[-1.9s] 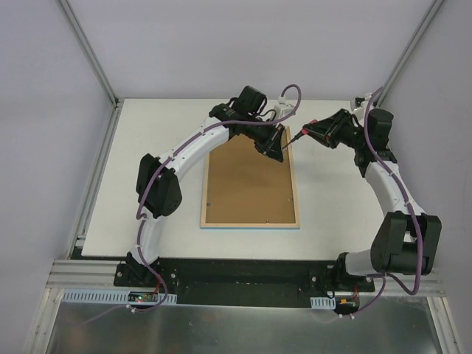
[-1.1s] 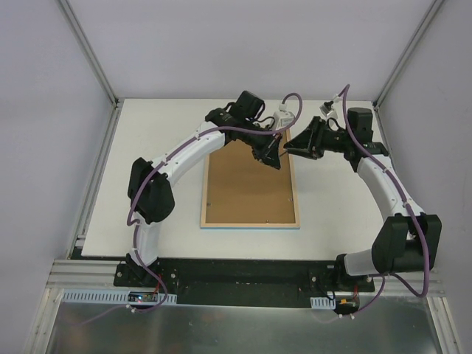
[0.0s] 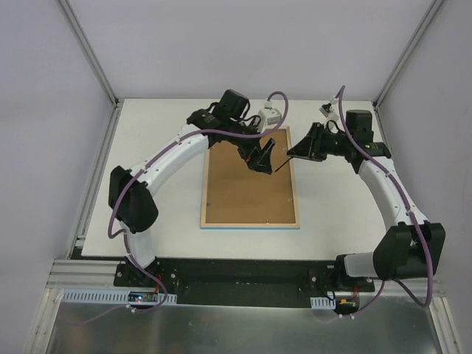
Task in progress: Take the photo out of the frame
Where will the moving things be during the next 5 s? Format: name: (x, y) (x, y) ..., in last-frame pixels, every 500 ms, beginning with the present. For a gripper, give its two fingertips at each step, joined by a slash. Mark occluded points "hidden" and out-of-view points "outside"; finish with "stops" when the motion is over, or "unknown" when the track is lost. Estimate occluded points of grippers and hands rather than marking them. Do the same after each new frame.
red-handled screwdriver: (292, 157) (316, 159) (318, 159) (308, 163) (301, 167) (300, 169) (298, 173) (296, 179) (294, 183) stops
robot's left gripper: (262, 154)/(272, 170) (198, 156)/(215, 172) (192, 162)/(210, 175) (193, 165)/(213, 174) (200, 171)/(211, 175) (207, 172)/(211, 173) stops
robot's right gripper: (288, 153)/(290, 154) (316, 159)/(320, 157) (312, 159)/(316, 157) (293, 169)/(296, 167) (293, 166)/(297, 164) (292, 171)/(296, 168) (291, 172)/(295, 170) (289, 182)/(292, 179) (287, 186)/(290, 183) (287, 187)/(290, 185) (287, 181)/(290, 178)

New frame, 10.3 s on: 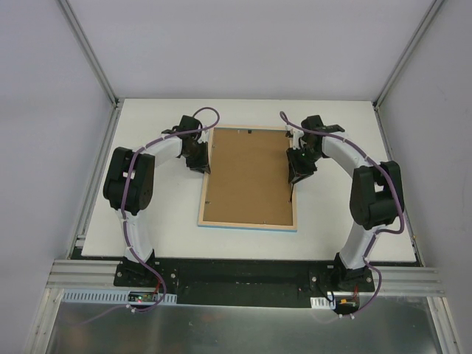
red-handled screwdriver: (294, 178) (293, 181) (290, 184) (287, 187) (287, 187) (288, 188) (289, 189) (290, 188) (291, 187) (294, 185) (296, 182)
robot's left gripper: (204, 172)/(207, 172) (205, 172)/(208, 172) (204, 172)/(207, 172) (204, 172)/(207, 172) (203, 172)/(206, 172) (200, 161)/(214, 162) (236, 185)/(240, 206) (242, 216)/(240, 237) (241, 229)/(240, 239) (245, 231)/(245, 234) (251, 228)/(252, 230)
robot's right gripper: (291, 182)/(294, 182) (290, 185)/(294, 185) (286, 189)/(289, 188) (283, 194)/(285, 192) (283, 193)/(286, 191) (284, 194)/(287, 192) (285, 194)/(288, 192) (286, 193)/(289, 192) (287, 192)/(290, 191) (289, 191)/(293, 190) (294, 185)/(298, 184)

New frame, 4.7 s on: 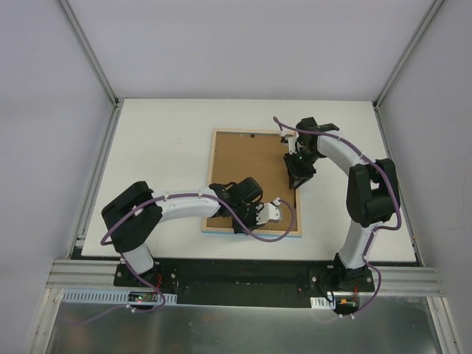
wooden picture frame: (253, 181) (256, 180) (258, 178) (261, 175) (263, 173) (266, 170) (268, 166) (267, 164) (267, 163) (259, 160) (246, 158)
red-handled screwdriver: (295, 184) (297, 181) (299, 178) (300, 176) (300, 174) (306, 171) (313, 168) (315, 167) (317, 167) (308, 164) (303, 157)
robot's left gripper: (249, 230)/(249, 232) (254, 226)/(254, 228) (254, 224)/(255, 226) (256, 220)/(257, 222) (256, 218)/(257, 221) (258, 214)/(259, 216) (259, 209)/(260, 211) (258, 207)/(260, 209) (259, 206)/(260, 208) (259, 204)/(260, 206) (253, 197)/(255, 198)
robot's right gripper: (291, 188)/(295, 187) (296, 183)/(300, 182) (297, 181)/(301, 181) (297, 179)/(302, 178) (296, 178)/(300, 177) (302, 176)/(306, 175) (309, 172)/(314, 172) (311, 170)/(316, 171) (314, 170)/(318, 171) (305, 168)/(310, 167) (304, 168)/(309, 167)

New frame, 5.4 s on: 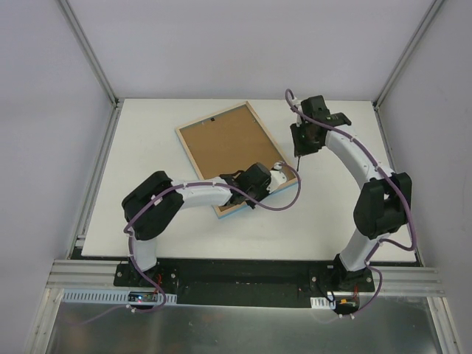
wooden picture frame: (236, 157) (244, 163) (251, 169) (251, 169) (251, 169) (251, 169) (251, 169) (251, 169) (252, 170) (253, 173) (266, 185)
red-handled screwdriver: (300, 151) (299, 159) (299, 167) (303, 166) (302, 167) (300, 167) (301, 167) (301, 167) (305, 164) (312, 158) (320, 155)
robot's left gripper: (255, 200)/(256, 202) (258, 212)/(259, 215) (261, 218)/(261, 220) (261, 218)/(261, 220) (261, 218)/(261, 220) (261, 218)/(261, 220) (261, 218)/(261, 220) (261, 218)/(261, 220) (261, 218)/(261, 220) (261, 220)/(261, 222) (262, 240)/(262, 242)
robot's right gripper: (296, 155)/(301, 154) (291, 158)/(295, 157) (296, 168)/(300, 167) (300, 166)/(305, 166) (298, 166)/(303, 165) (296, 167)/(301, 167) (297, 168)/(301, 168) (297, 169)/(301, 169) (296, 170)/(301, 169) (307, 158)/(311, 159) (318, 153)/(322, 154)

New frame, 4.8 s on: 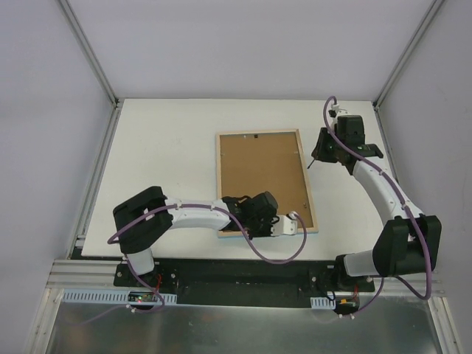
wooden picture frame: (263, 182) (272, 189) (272, 186) stops
red-handled screwdriver: (317, 155) (325, 154) (330, 154) (332, 154) (332, 154) (330, 155) (330, 145) (321, 138) stops
robot's left gripper: (264, 234)/(264, 237) (262, 240)/(261, 242) (261, 232)/(261, 235) (261, 231)/(261, 234) (259, 224)/(261, 243) (244, 207)/(248, 227) (215, 162)/(230, 172) (220, 161)/(234, 167) (225, 164)/(237, 167) (228, 169)/(233, 170) (225, 171)/(229, 172)
robot's right gripper: (313, 154)/(318, 154) (321, 152)/(325, 153) (327, 153)/(331, 154) (329, 152)/(333, 154) (329, 152)/(333, 154) (326, 153)/(330, 154) (325, 146)/(330, 147) (317, 136)/(321, 136) (313, 137)/(317, 137) (315, 135)/(319, 135) (316, 135)/(321, 135)

